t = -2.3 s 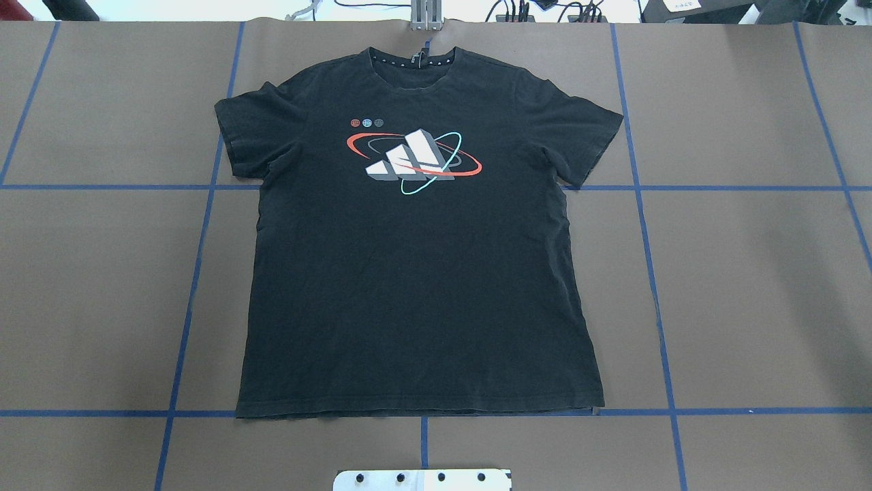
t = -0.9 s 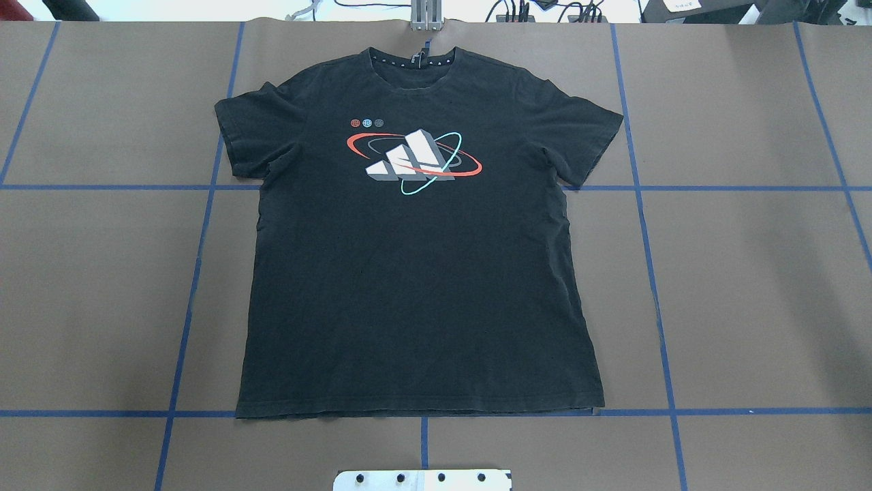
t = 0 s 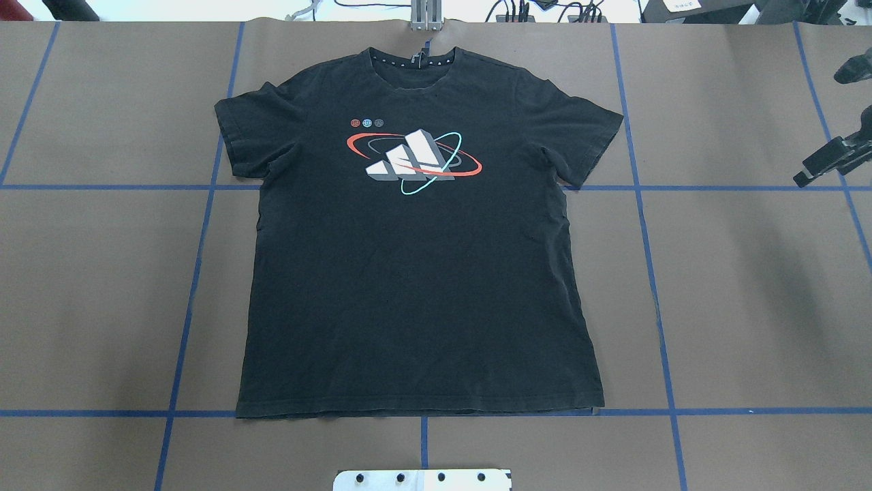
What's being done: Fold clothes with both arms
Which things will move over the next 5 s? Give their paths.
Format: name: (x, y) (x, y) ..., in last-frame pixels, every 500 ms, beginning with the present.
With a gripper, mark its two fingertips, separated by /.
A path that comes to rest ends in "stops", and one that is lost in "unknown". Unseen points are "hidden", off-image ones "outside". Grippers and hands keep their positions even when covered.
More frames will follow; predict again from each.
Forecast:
robot's left gripper: outside outside outside outside outside outside outside outside outside outside (60, 85)/(102, 96)
robot's right gripper: (799, 184)/(838, 172) (714, 150)/(752, 139) (621, 131)/(662, 129) (605, 120)/(641, 122) (604, 121)/(633, 122) (612, 117)/(613, 117) (573, 100)/(573, 100) (506, 113)/(506, 113) (484, 116)/(484, 116) (454, 108)/(481, 116) (455, 109)/(499, 126)

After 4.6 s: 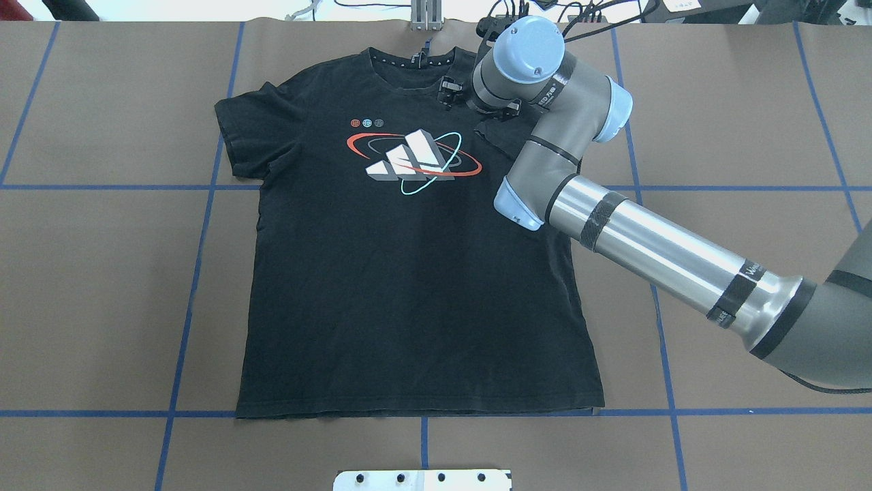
robot's left gripper: outside (78, 86)/(118, 97) (151, 94)/(187, 102) (181, 91)/(210, 96) (210, 103)/(226, 105) (211, 105)/(224, 107) (214, 103)/(226, 104) (221, 105)/(222, 105) (242, 94)/(242, 94) (301, 96)/(301, 96) (320, 87)/(320, 87)
robot's right gripper: (449, 106)/(481, 116) (462, 113)/(505, 131) (514, 153)/(558, 171) (536, 166)/(580, 183) (538, 172)/(581, 189) (534, 174)/(578, 191) (532, 174)/(576, 190) (531, 176)/(575, 192) stops

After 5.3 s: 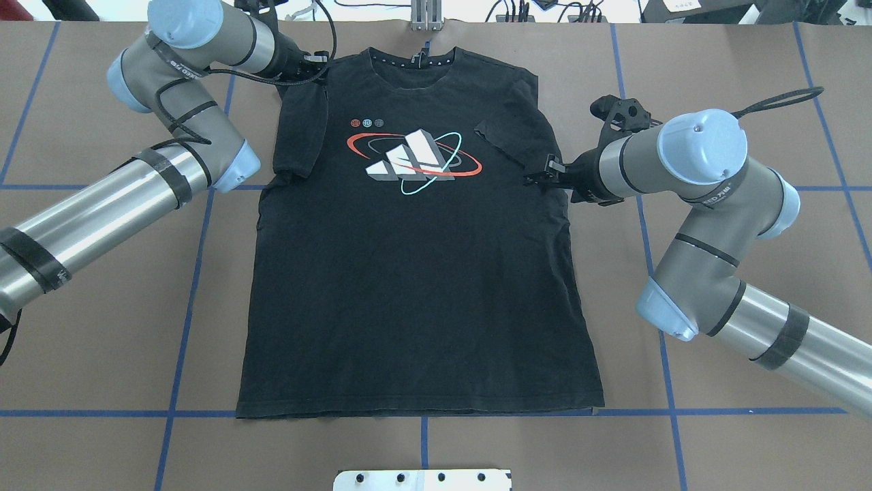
black printed T-shirt: (417, 240) (417, 240) (417, 240) (417, 240) (417, 240) (417, 240) (417, 240) (417, 240) (417, 240) (420, 244) (427, 254)
robot's left gripper: (326, 82)/(326, 82) (316, 91)/(344, 86) (300, 119)/(339, 111) (282, 136)/(319, 126) (279, 135)/(316, 124) (276, 134)/(313, 124) (274, 135)/(311, 125) (273, 136)/(310, 126) (274, 137)/(310, 126) (282, 159)/(318, 141) (259, 266)/(293, 246)
robot's right gripper: (527, 181)/(571, 196) (525, 182)/(568, 198) (518, 238)/(562, 264) (557, 315)/(601, 346) (569, 352)/(605, 381) (566, 383)/(597, 407) (571, 389)/(603, 414) (583, 390)/(613, 412) (597, 401)/(600, 403) (603, 416)/(603, 416) (614, 436)/(614, 437)

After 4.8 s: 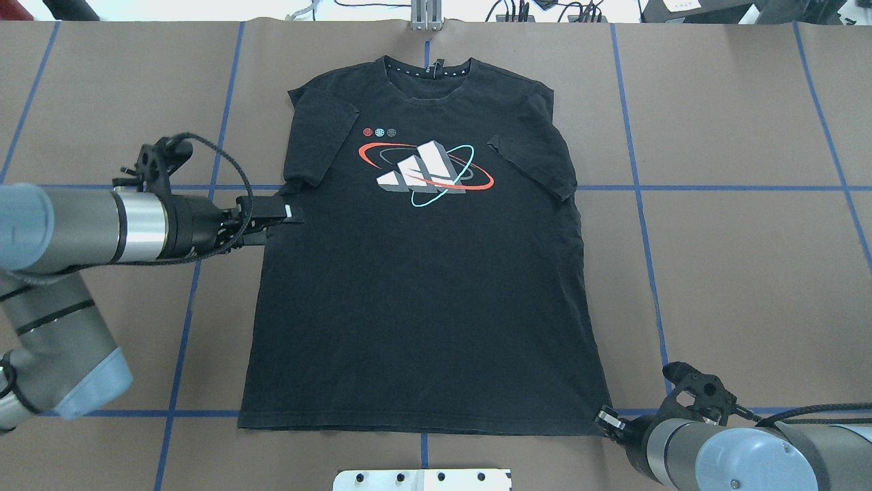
black printed T-shirt: (426, 254) (428, 256) (428, 256) (428, 256) (428, 256) (428, 256) (428, 256) (428, 258) (426, 269) (424, 281) (424, 267)
robot's left gripper: (269, 235)/(303, 216) (231, 320)/(267, 298) (225, 379)/(264, 355) (227, 417)/(263, 396) (231, 435)/(259, 418) (235, 434)/(256, 422) (241, 430)/(250, 424) (244, 423)/(244, 422) (231, 435)/(231, 435) (222, 465)/(222, 465) (240, 405)/(240, 404)
robot's right gripper: (612, 432)/(612, 432) (614, 438)/(614, 438) (612, 436)/(613, 437) (611, 437)/(611, 437) (611, 437)/(611, 437) (612, 436)/(612, 437) (613, 436)/(614, 437) (611, 436)/(611, 437) (618, 443)/(619, 443) (626, 458)/(626, 458) (617, 387)/(617, 387)

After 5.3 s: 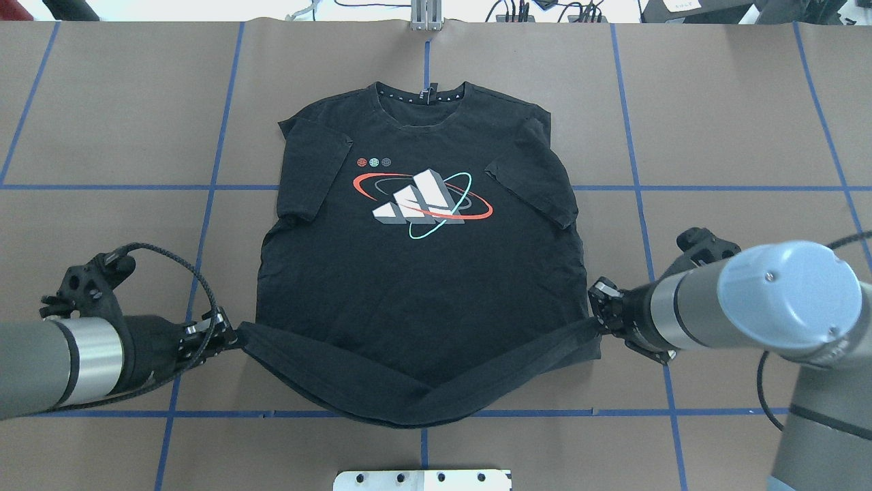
black printed T-shirt: (424, 251) (420, 208) (421, 188) (419, 181) (417, 173) stops
robot's left gripper: (244, 335)/(244, 335) (225, 214)/(225, 213) (233, 148)/(233, 148) (254, 118)/(255, 118) (258, 105)/(259, 105) (253, 105)/(253, 105) (233, 91)/(244, 83) (231, 76)/(244, 65) (229, 75)/(245, 63) (227, 77)/(242, 65) (224, 80)/(239, 68)
robot's right gripper: (600, 324)/(601, 325) (600, 212)/(601, 212) (604, 135)/(605, 135) (573, 105)/(573, 105) (573, 104)/(574, 104) (569, 98)/(574, 101) (550, 85)/(571, 99) (542, 137)/(568, 159) (549, 202)/(579, 230) (546, 225)/(575, 252) (547, 235)/(573, 258)

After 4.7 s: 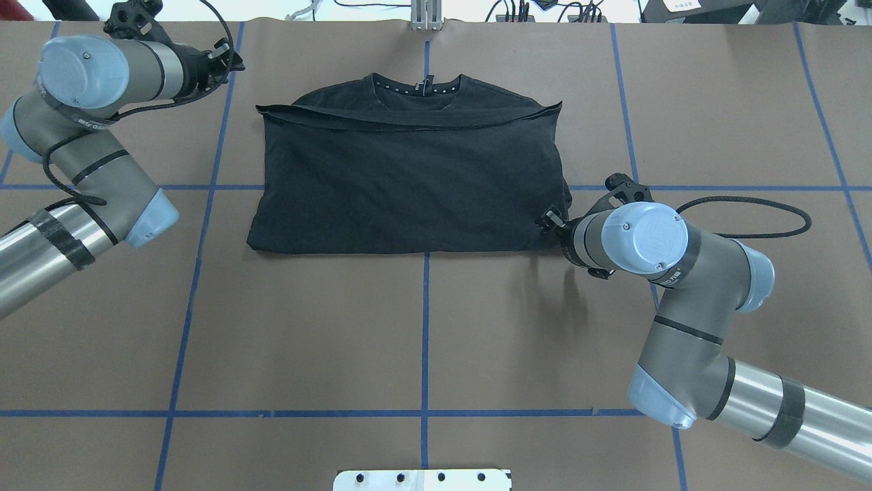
black printed T-shirt: (413, 169) (413, 169) (413, 169) (416, 174) (440, 208) (459, 247) (478, 286) (493, 319) stops
robot's left gripper: (226, 78)/(241, 66) (222, 82)/(237, 70) (215, 87)/(230, 75) (213, 89)/(228, 77) (220, 83)/(235, 71) (243, 96)/(258, 83) (265, 135)/(283, 120) (278, 226)/(303, 208) (285, 278)/(311, 262) (284, 292)/(309, 277) (289, 294)/(309, 282)
robot's right gripper: (546, 230)/(574, 257) (549, 235)/(573, 257) (555, 242)/(561, 247) (563, 245)/(564, 245) (572, 324)/(572, 325) (580, 477)/(580, 477) outside (535, 391)/(582, 437) (531, 285)/(569, 331) (536, 266)/(573, 313) (540, 258)/(577, 305)

